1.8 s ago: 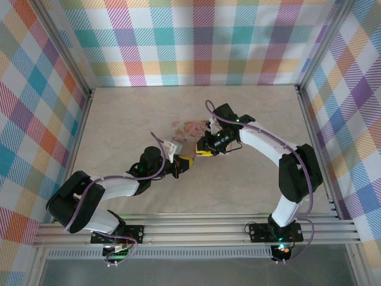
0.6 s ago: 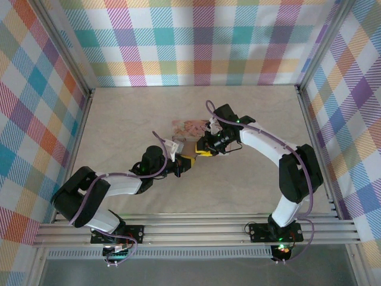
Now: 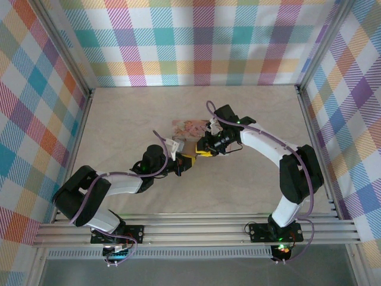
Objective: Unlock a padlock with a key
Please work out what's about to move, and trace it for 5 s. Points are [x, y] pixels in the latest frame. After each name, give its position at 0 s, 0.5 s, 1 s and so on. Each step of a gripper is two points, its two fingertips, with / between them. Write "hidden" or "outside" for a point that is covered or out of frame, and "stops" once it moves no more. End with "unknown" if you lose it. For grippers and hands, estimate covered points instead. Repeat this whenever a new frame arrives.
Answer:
small blue padlock with key: [195, 157] [196, 157] [197, 158] [198, 159] [198, 160] [199, 161] [199, 162] hidden hidden hidden [202, 164]
robot's left gripper: [195, 158]/[195, 158] [195, 157]/[195, 157] [197, 156]/[197, 156] [199, 160]/[199, 160] [197, 165]/[197, 165] [198, 166]/[198, 166] [198, 166]/[198, 166] [198, 166]/[198, 166] [198, 165]/[198, 165] [200, 167]/[200, 167] [201, 170]/[201, 170]
robot's right gripper: [197, 150]/[200, 152] [197, 150]/[200, 152] [198, 152]/[201, 153] [199, 155]/[202, 156] [198, 160]/[204, 162] [203, 160]/[211, 164] [197, 158]/[206, 163] [196, 157]/[203, 161] [198, 157]/[201, 159] [200, 159]/[203, 161] [201, 161]/[204, 164]

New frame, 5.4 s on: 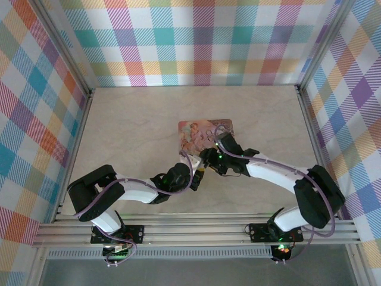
pink illustrated tin box: [206, 139] [206, 140] [205, 140] [205, 140] [205, 140] [205, 139] [210, 139] [214, 139] [214, 139] [215, 137] [216, 135]
small blue padlock with key: [202, 165] [204, 166] [204, 167] [204, 168] [204, 168] [206, 167] [214, 166] [222, 165] [222, 165] [224, 163] [227, 158]
robot's left gripper: [203, 169]/[203, 169] [201, 169]/[201, 169] [199, 169]/[199, 169] [199, 169]/[199, 169] [200, 170]/[200, 170] [201, 170]/[201, 170] [197, 165]/[204, 171] [194, 166]/[201, 171] [192, 166]/[200, 171] stops
robot's right gripper: [200, 157]/[209, 163] [203, 160]/[212, 166] [199, 165]/[207, 169] [199, 164]/[204, 167] [201, 165]/[203, 167] [203, 165]/[203, 166] [216, 164]/[216, 165] [222, 162]/[222, 162] [223, 162]/[223, 162] [224, 156]/[224, 157] [226, 155]/[227, 155]

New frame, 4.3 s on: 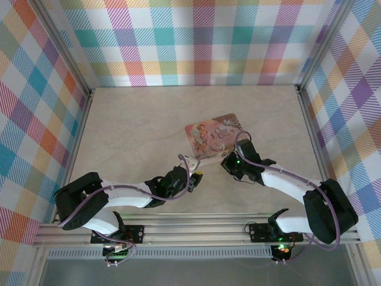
small blue padlock with key: [223, 165] [226, 160] [229, 156] [232, 152] [235, 150] [215, 157] [181, 169] [162, 186] [152, 196] stops
robot's left gripper: [191, 165]/[199, 171] [191, 165]/[199, 171] [190, 166]/[198, 171] [190, 165]/[198, 171] [182, 161]/[192, 166] [152, 153]/[175, 158] [129, 164]/[152, 162] [123, 172]/[146, 168] [121, 172]/[144, 167] [123, 170]/[146, 168] [141, 144]/[163, 149]
robot's right gripper: [223, 162]/[223, 162] [225, 154]/[225, 155] [229, 153]/[229, 153] [232, 151]/[233, 151] [239, 144]/[239, 144] [217, 151]/[217, 151] [179, 167]/[179, 167] [155, 185]/[155, 185] [148, 194]/[153, 194] [159, 179]/[167, 179] [196, 141]/[217, 137]

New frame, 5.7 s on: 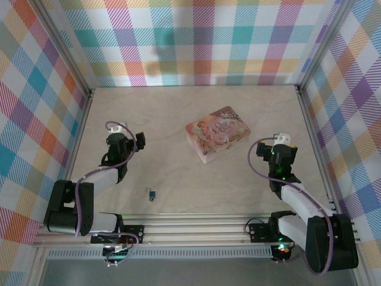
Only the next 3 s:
robot's left gripper: [117, 135]/[138, 132] [116, 133]/[137, 132] [116, 142]/[137, 140] [120, 140]/[140, 139] stops
robot's right gripper: [266, 140]/[288, 144] [264, 139]/[285, 143] [259, 139]/[279, 142] [259, 133]/[279, 136] stops

